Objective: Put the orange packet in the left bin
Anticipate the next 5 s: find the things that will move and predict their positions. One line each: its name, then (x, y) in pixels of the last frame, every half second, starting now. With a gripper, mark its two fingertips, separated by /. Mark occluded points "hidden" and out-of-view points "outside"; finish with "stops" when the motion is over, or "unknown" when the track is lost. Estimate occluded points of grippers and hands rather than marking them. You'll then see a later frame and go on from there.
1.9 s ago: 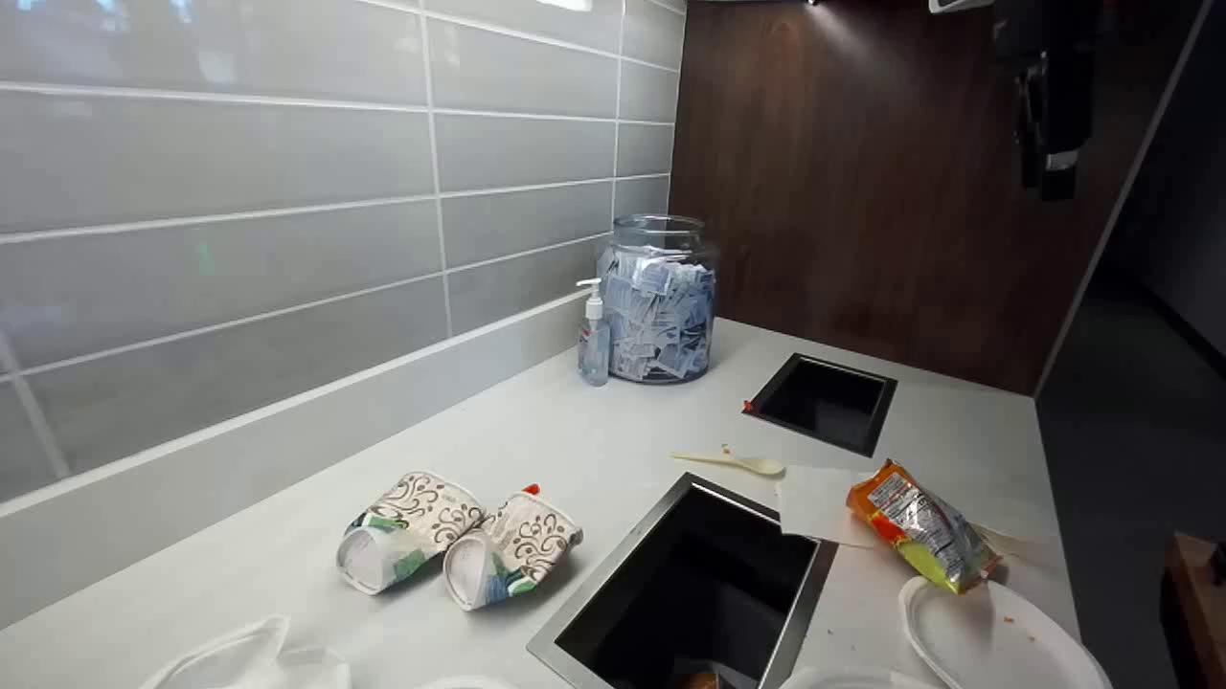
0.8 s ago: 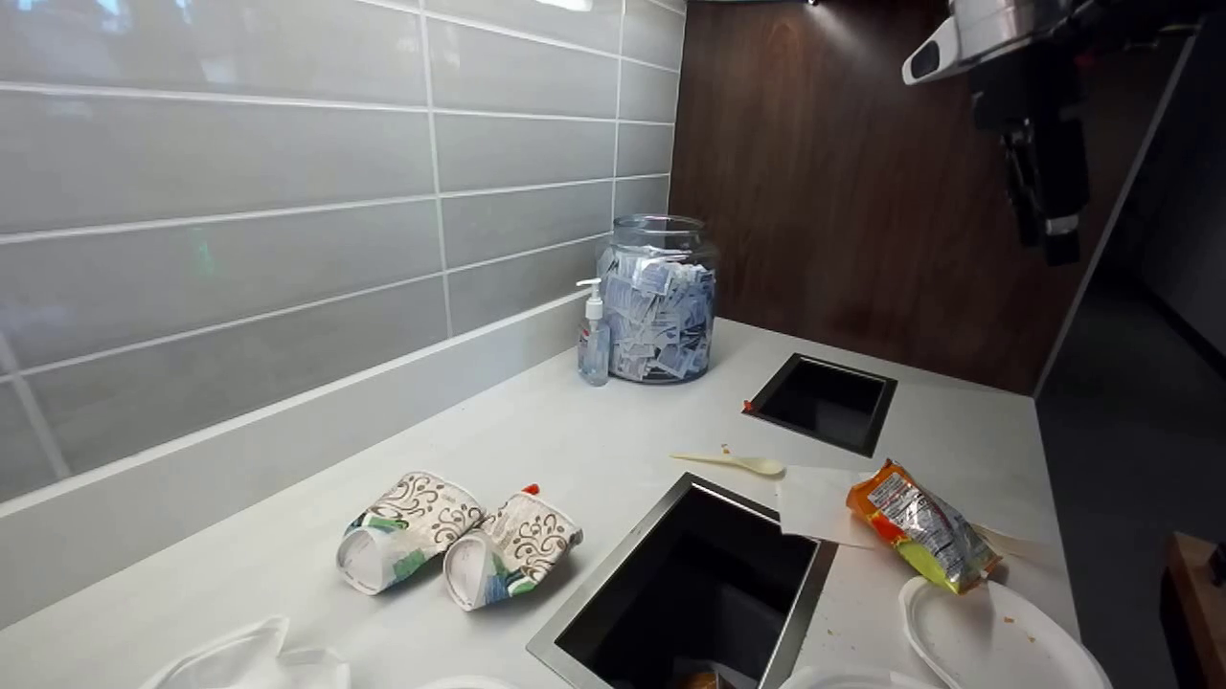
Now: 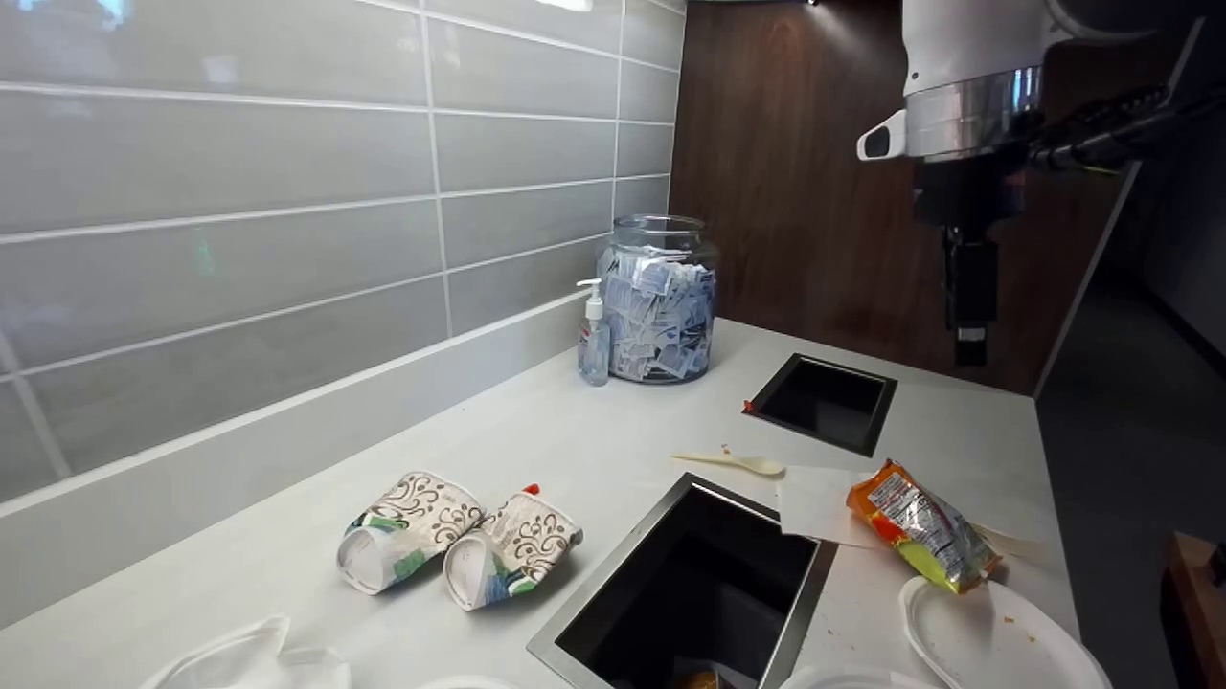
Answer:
orange snack packet: (923, 526) (923, 526) (923, 526) (923, 526) (923, 526) (920, 526) (915, 527) (907, 523) (903, 514) (914, 495) (935, 464)
gripper: (958, 329)/(968, 364) (985, 360)/(996, 390) (967, 406)/(982, 437) (943, 444)/(956, 479) (934, 470)/(945, 507) (929, 486)/(937, 523) (913, 493)/(916, 528) (906, 510)/(905, 528) (903, 511)/(903, 511) (925, 493)/(925, 493) (951, 458)/(951, 458)

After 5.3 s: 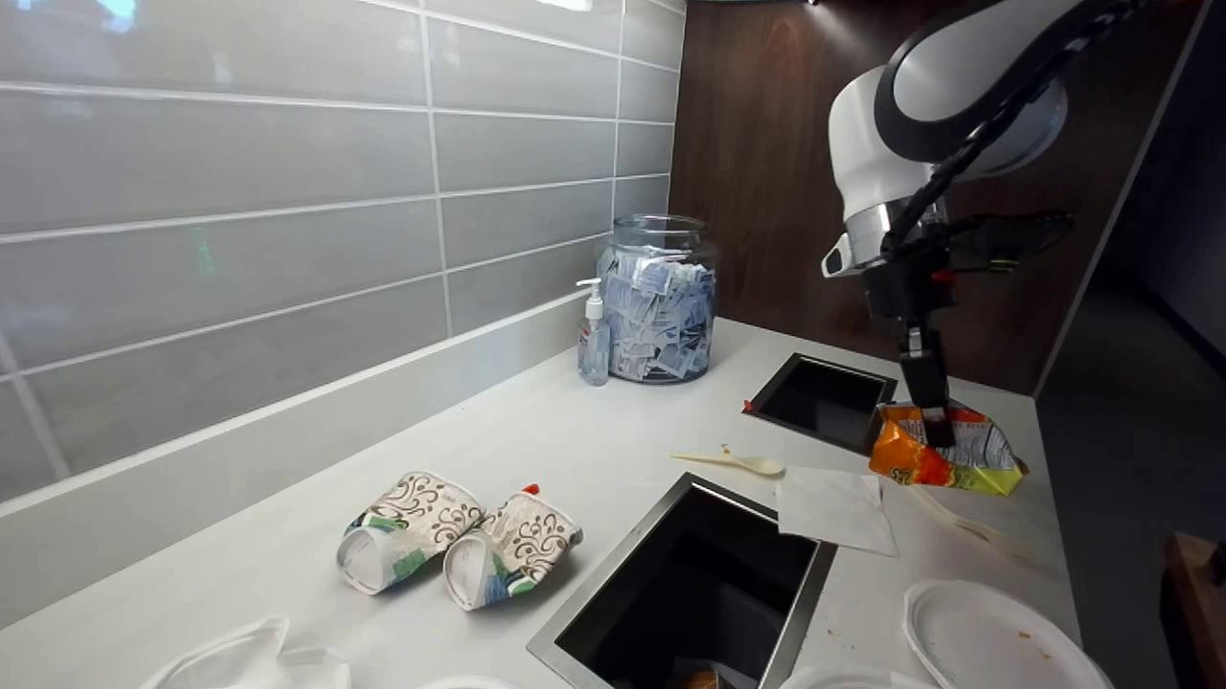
orange snack packet: (946, 448) (914, 466) (859, 467) (803, 442) (757, 425) (712, 561) hidden hidden hidden hidden hidden
gripper: (943, 445)/(943, 445) (906, 458)/(906, 458) (841, 459)/(842, 459) (790, 430)/(790, 431) (750, 414)/(750, 415) (739, 403)/(749, 422) (737, 379)/(758, 414) (766, 359)/(787, 387) (837, 349)/(882, 374) (895, 317)/(957, 337) (925, 292)/(998, 306)

